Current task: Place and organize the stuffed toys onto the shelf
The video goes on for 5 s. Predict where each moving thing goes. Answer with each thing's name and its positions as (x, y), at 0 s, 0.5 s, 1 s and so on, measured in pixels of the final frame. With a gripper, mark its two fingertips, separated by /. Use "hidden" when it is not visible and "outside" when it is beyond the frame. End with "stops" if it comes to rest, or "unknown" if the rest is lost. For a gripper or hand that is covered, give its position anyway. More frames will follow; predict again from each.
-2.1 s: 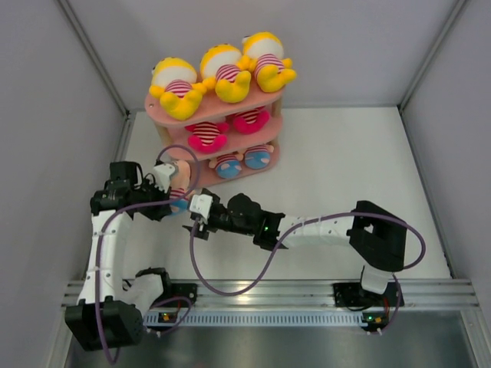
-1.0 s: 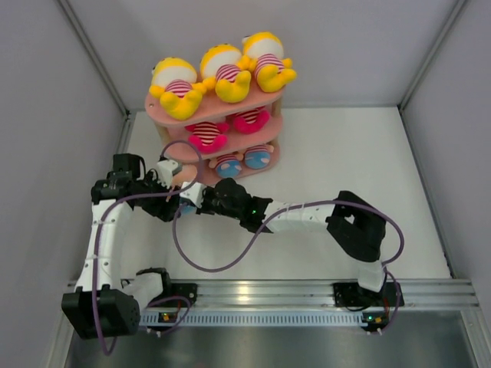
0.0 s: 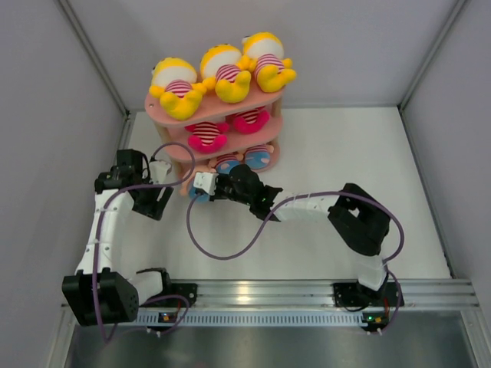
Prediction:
striped doll with blue shorts: (199, 179) (196, 173) (195, 168) (198, 168) (195, 170) (197, 171) stops
robot's left gripper: (140, 208)/(161, 217) (140, 208)/(161, 217) (140, 208)/(161, 217) (141, 209)/(161, 218) (152, 210)/(170, 219) (162, 207)/(178, 218) (168, 205)/(182, 216) (170, 204)/(184, 216) (171, 205)/(186, 216) (173, 201)/(187, 213) (173, 201)/(187, 212)
robot's right gripper: (205, 179)/(205, 179) (201, 177)/(201, 177) (202, 176)/(202, 176) (207, 179)/(207, 179) (208, 187)/(211, 176) (212, 185)/(220, 170) (235, 165)/(244, 161) (231, 156)/(240, 156) (228, 153)/(238, 156) (226, 154)/(235, 159) (224, 160)/(233, 166)

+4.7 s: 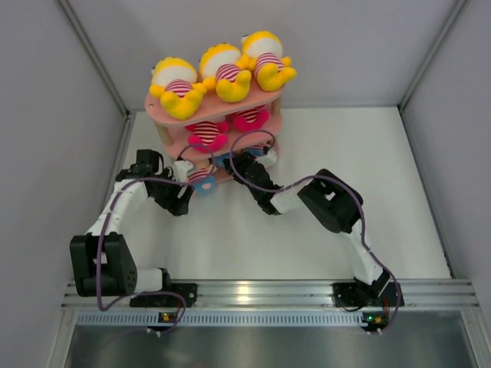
striped doll with blue shorts: (221, 149) (221, 149) (224, 151) (229, 153) stops
robot's left gripper: (173, 200)/(188, 212) (173, 201)/(187, 212) (173, 201)/(187, 212) (173, 201)/(188, 212) (172, 199)/(187, 210) (159, 198)/(177, 208) (141, 214)/(162, 222) (138, 213)/(160, 220) stops
robot's right gripper: (225, 161)/(234, 167) (227, 161)/(231, 165) (234, 164)/(234, 164) (240, 164)/(241, 164) (240, 165)/(247, 170) (229, 177)/(241, 178) (210, 206)/(217, 204) (209, 196)/(213, 196) (205, 186)/(208, 186) (204, 180)/(208, 181) (207, 183)/(217, 183)

